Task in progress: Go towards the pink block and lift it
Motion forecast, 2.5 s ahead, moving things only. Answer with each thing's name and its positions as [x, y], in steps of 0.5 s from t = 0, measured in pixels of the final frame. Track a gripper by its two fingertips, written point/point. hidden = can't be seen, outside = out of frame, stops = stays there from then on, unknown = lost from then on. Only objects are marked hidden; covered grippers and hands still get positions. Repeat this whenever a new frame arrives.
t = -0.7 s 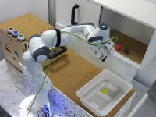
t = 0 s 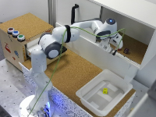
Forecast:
pink block: [117, 48] [117, 48] [117, 48] [117, 47] [115, 47] [109, 47]
gripper: [116, 48]/[109, 43] [119, 47]/[111, 43] [120, 48]/[113, 44] [119, 47]/[115, 44] [118, 46]/[115, 44] [109, 47]/[106, 45]

